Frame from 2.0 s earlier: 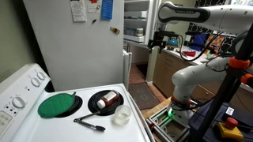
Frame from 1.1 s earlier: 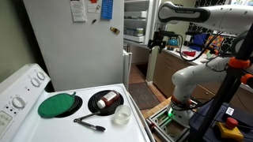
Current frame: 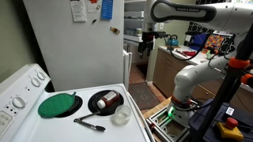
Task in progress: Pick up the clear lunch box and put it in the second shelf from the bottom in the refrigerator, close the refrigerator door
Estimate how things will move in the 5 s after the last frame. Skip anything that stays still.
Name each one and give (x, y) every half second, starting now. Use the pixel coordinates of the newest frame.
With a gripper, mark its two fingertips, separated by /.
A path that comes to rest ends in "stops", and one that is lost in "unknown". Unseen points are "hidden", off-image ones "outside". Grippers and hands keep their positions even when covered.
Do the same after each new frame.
gripper: (148, 56)/(141, 58) (147, 56)/(141, 59) (147, 56)/(141, 59) (141, 65)/(137, 70) (135, 80)/(133, 87) (133, 82)/(133, 89) (126, 92)/(128, 100) (126, 100)/(129, 108) (126, 104)/(127, 110) (127, 108)/(127, 110) (126, 108)/(127, 109)

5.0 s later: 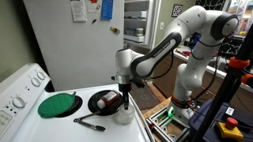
clear plastic lunch box: (126, 114) (127, 105) (130, 93) (131, 87) (133, 82) (136, 72) (138, 65) (139, 59) (139, 54) (139, 49) (140, 43)
gripper: (126, 108)/(127, 109) (126, 100)/(126, 101) (131, 85)/(131, 86) (133, 84)/(133, 85) (133, 76)/(132, 77) (141, 68)/(141, 68) (142, 67)/(141, 67) (144, 61)/(143, 61) (145, 55)/(144, 55) (145, 50)/(144, 50) (145, 46)/(144, 45)

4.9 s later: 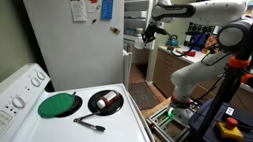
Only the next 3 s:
clear plastic lunch box: (140, 43) (140, 43) (138, 35) (137, 23) (137, 19) (137, 10) (136, 7)
gripper: (145, 46)/(144, 45) (145, 46)/(144, 45) (143, 38)/(142, 38) (143, 24)/(142, 24) (142, 22)/(141, 22) (141, 15)/(140, 14) (140, 12)/(140, 11)

